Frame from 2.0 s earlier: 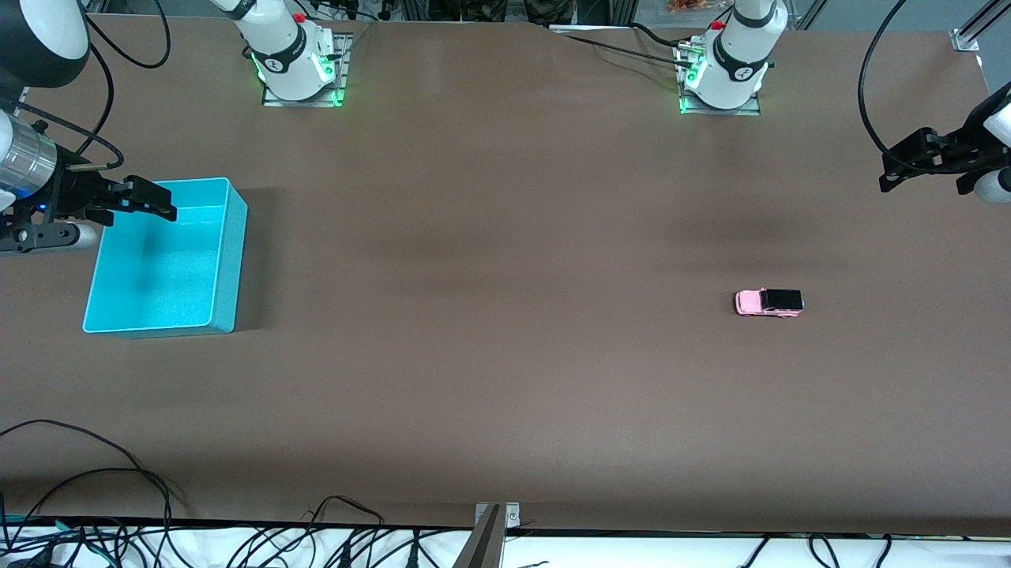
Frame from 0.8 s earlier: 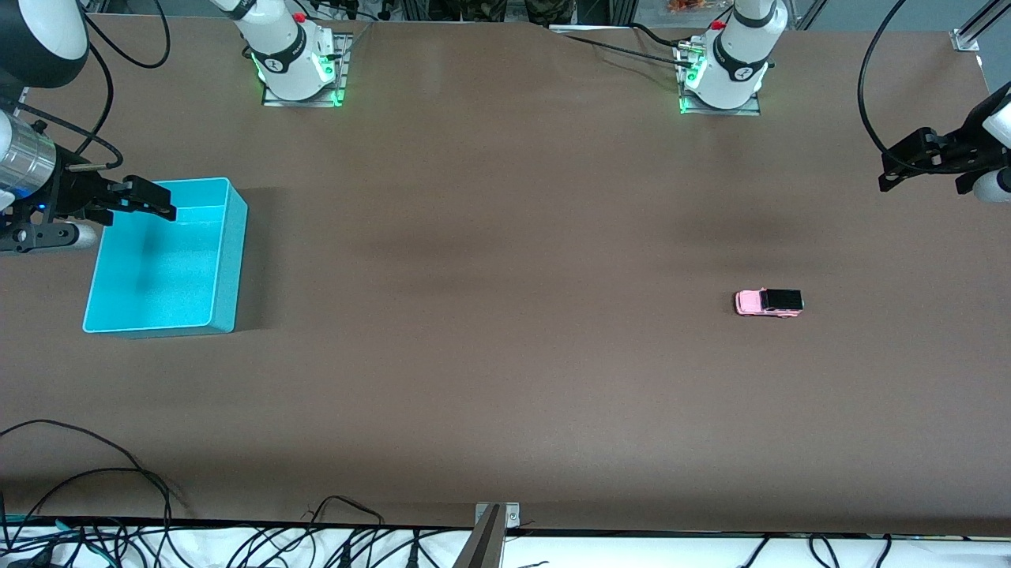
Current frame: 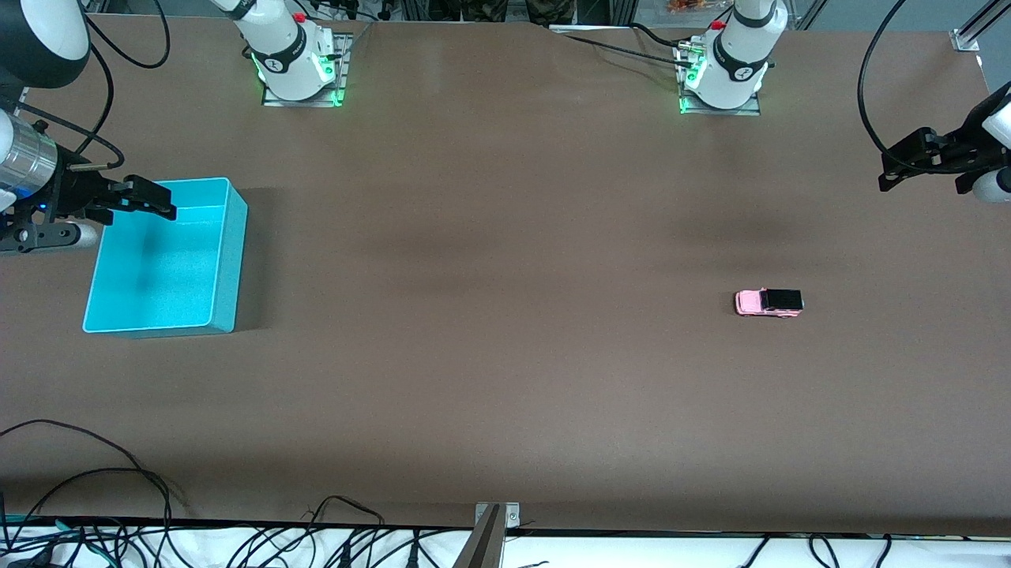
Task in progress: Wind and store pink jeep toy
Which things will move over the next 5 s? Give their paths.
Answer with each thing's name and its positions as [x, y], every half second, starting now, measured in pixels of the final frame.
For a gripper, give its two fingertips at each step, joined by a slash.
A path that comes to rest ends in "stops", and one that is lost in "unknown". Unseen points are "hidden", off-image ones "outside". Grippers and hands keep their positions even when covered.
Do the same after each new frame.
robot's left gripper: [885, 183]/[954, 186] [884, 183]/[954, 186] [884, 184]/[954, 186] [884, 183]/[954, 186] [884, 183]/[953, 186] [881, 186]/[949, 188] [843, 200]/[903, 202] [836, 230]/[892, 231] [819, 248]/[870, 248] [805, 267]/[853, 266] [787, 277]/[832, 277]

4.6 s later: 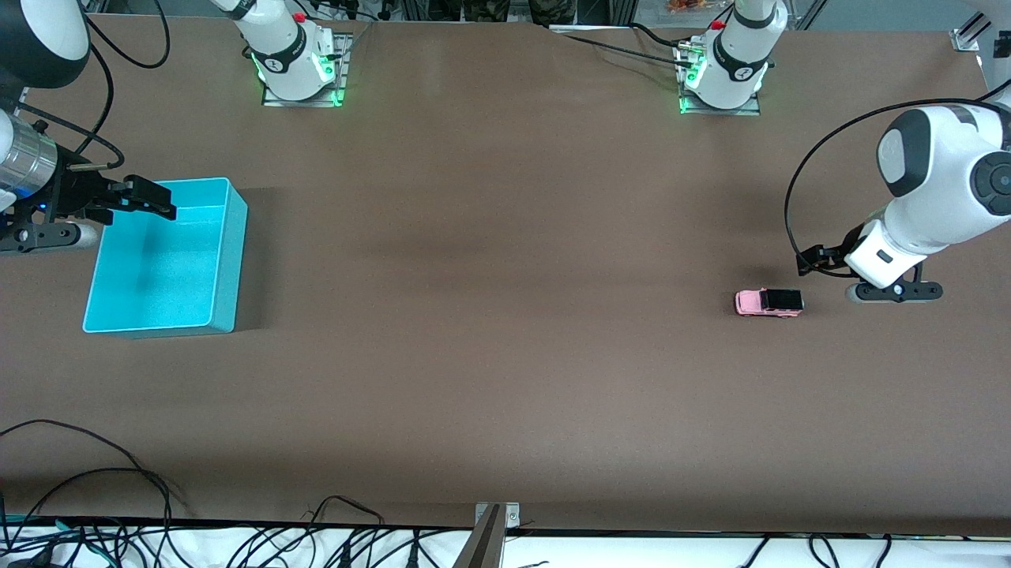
pink toy jeep: [769, 301] [769, 301] [769, 301] [769, 301] [769, 301] [769, 301] [766, 299] [762, 296] [759, 287] [758, 280] [768, 281]
robot's left gripper: [802, 269]/[849, 268] [784, 278]/[828, 278] [778, 274]/[821, 286] [776, 274]/[810, 303] [774, 281]/[793, 319] [771, 287]/[783, 325] [773, 298]/[779, 319] [762, 280]/[765, 301] [757, 268]/[759, 289] [760, 269]/[763, 290] [766, 271]/[767, 291]

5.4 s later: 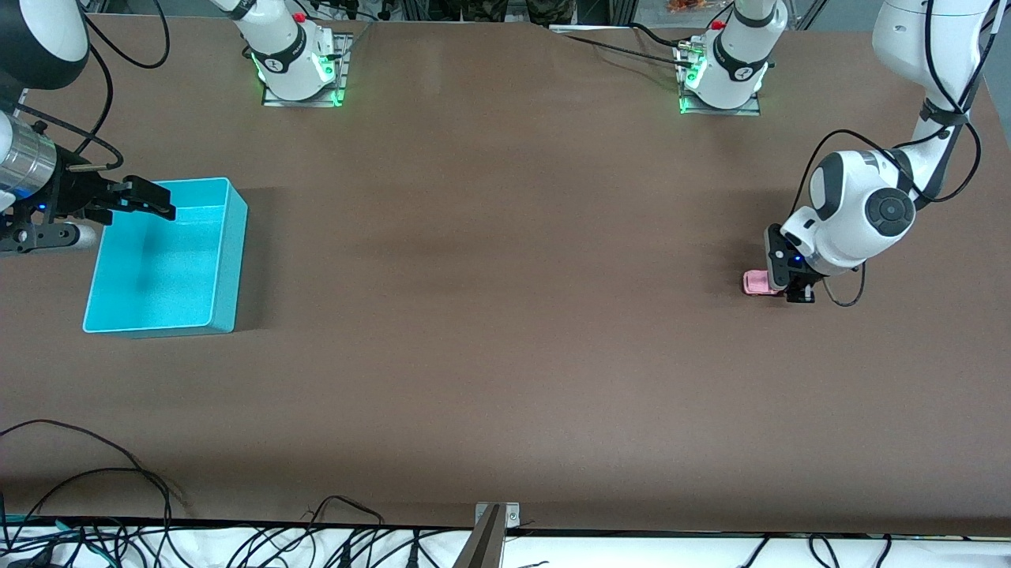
pink toy jeep: [776, 282] [802, 284] [829, 285] [849, 284] [852, 284] [841, 284] [804, 285] [712, 290] [611, 294] [465, 299] [320, 304]
robot's left gripper: [780, 273]/[782, 293] [807, 274]/[811, 295] [834, 274]/[839, 294] [855, 273]/[861, 293] [857, 272]/[863, 293] [846, 262]/[856, 298] [852, 265]/[863, 302] [854, 267]/[865, 303] [864, 271]/[876, 310] [885, 272]/[901, 311] [882, 269]/[898, 309]

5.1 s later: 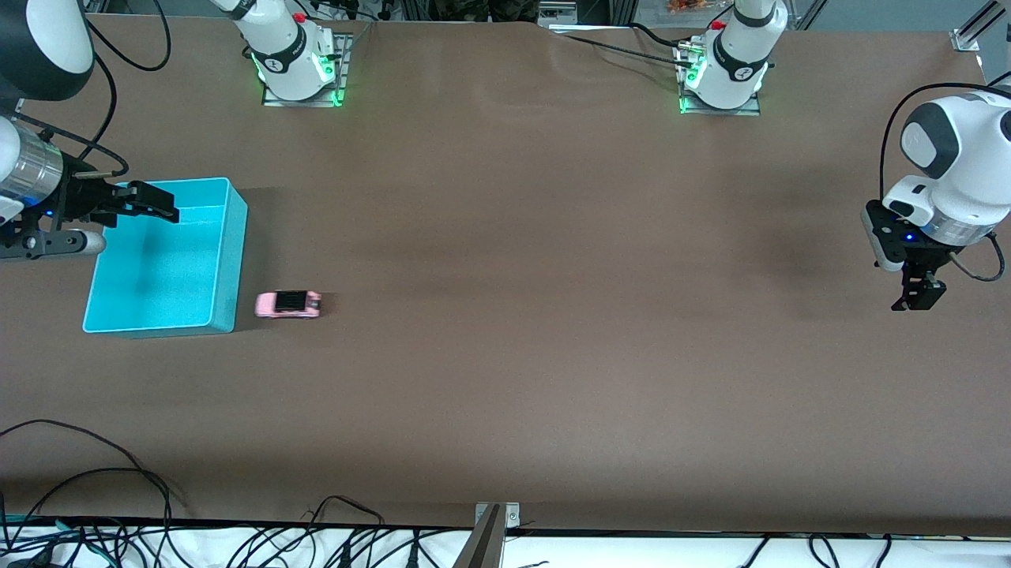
pink toy jeep: [289, 305] [264, 305] [264, 305] [264, 305] [264, 305] [262, 305] [260, 306] [239, 290] [188, 249] [160, 224] [169, 225]
robot's left gripper: [882, 268]/[898, 307] [897, 264]/[918, 304] [906, 261]/[937, 300] [916, 260]/[962, 295] [921, 244]/[975, 280] [921, 219]/[983, 253] [882, 204]/[946, 226] [876, 181]/[944, 190] [880, 154]/[951, 148] [867, 163]/[936, 152] [860, 192]/[923, 180]
robot's right gripper: [118, 221]/[174, 217] [132, 227]/[186, 222] [157, 259]/[203, 230] [218, 314]/[235, 270] [255, 325]/[260, 283] [266, 316]/[268, 283] [267, 315]/[268, 293] [243, 317]/[244, 292] [169, 277]/[173, 250] [153, 227]/[155, 204] [169, 230]/[170, 209]

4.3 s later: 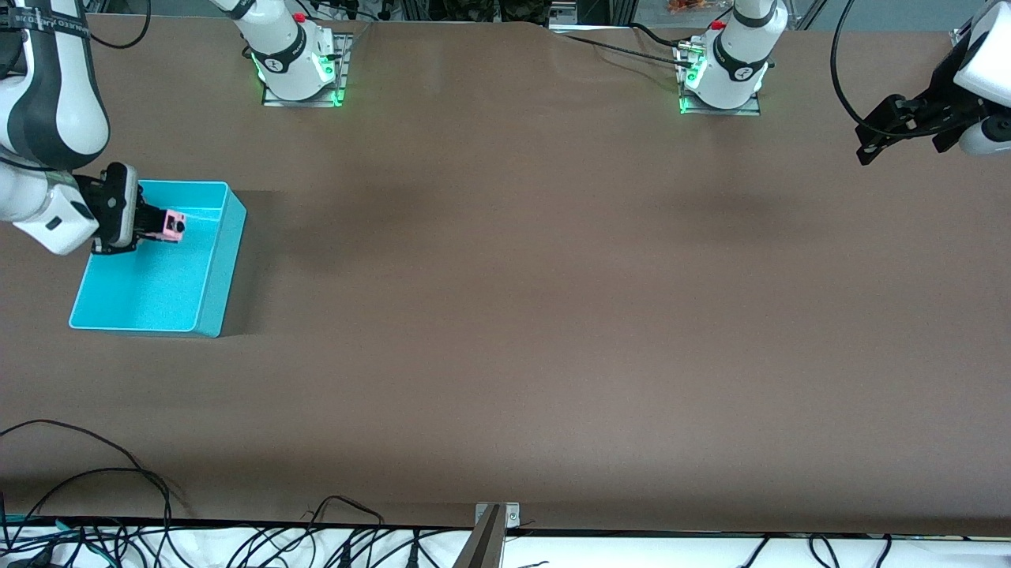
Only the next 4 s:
pink toy jeep: [156, 224] [165, 225] [174, 226] [183, 227] stops
robot's left gripper: [864, 157]/[933, 146] [865, 178]/[933, 167] [866, 192]/[926, 181] [861, 194]/[918, 177] [866, 194]/[925, 179] [882, 190]/[945, 184] stops
robot's right gripper: [152, 237]/[155, 212] [166, 227]/[167, 205] [178, 233]/[180, 212] [181, 238]/[183, 211] [171, 264]/[172, 222] [142, 283]/[159, 236] [126, 277]/[172, 246] [124, 262]/[183, 257] [85, 202]/[147, 199]

